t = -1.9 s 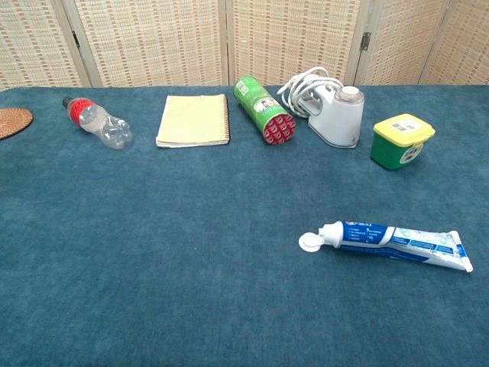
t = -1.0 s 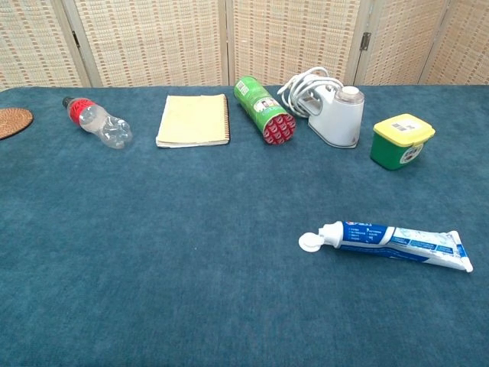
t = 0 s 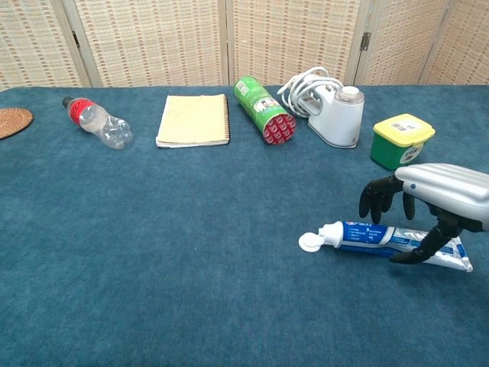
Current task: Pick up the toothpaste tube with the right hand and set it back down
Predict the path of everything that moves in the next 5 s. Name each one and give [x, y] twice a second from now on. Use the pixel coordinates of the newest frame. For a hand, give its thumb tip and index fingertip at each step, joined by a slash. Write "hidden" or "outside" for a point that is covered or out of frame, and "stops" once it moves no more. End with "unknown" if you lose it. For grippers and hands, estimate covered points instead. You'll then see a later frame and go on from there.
blue and white toothpaste tube: [388, 243] [384, 239] [376, 227] [313, 201] [246, 180] [179, 151] [141, 125] [112, 122] [112, 131] [107, 138] [111, 142]
right robot hand: [390, 259]/[362, 216] [377, 247]/[361, 219] [367, 232]/[357, 208] [310, 209]/[301, 180] [250, 187]/[241, 156] [180, 161]/[178, 128] [140, 130]/[144, 98] [106, 127]/[111, 97] [105, 138]/[110, 107] [102, 145]/[106, 116] [104, 148]/[109, 120]
left robot hand: outside outside outside outside outside [0, 0]/[19, 0] [0, 0]/[47, 5] [0, 0]/[64, 0] [0, 0]/[67, 0] [0, 0]/[75, 0] [0, 0]/[83, 0]

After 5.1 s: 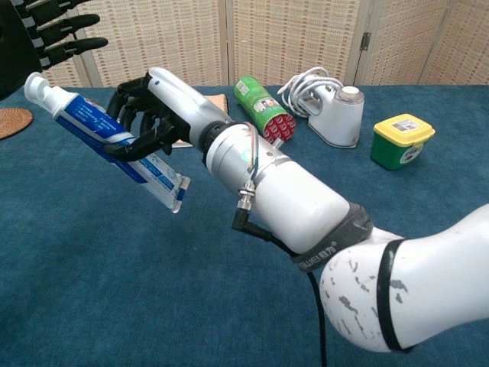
blue and white toothpaste tube: [112, 143] [128, 158] [112, 168] [102, 171] [101, 175] [105, 178] [98, 182] [98, 189] [96, 192] [124, 194] [206, 204]
right robot hand: [104, 148]/[109, 121] [119, 159]/[125, 134] [102, 169]/[112, 143] [92, 171]/[102, 146] [90, 174]/[100, 148] [93, 178]/[102, 152] [86, 182]/[96, 155] [86, 187]/[94, 161] [83, 190]/[89, 165] [112, 194]/[114, 172] [200, 203]/[183, 178]
left robot hand: [0, 0]/[84, 0] [0, 0]/[88, 3] [5, 0]/[108, 8] [33, 17]/[133, 35] [53, 45]/[146, 59] [61, 61]/[155, 73] [60, 60]/[157, 73] [63, 75]/[160, 83] [66, 86]/[161, 92] [50, 76]/[135, 78] [11, 56]/[84, 65]

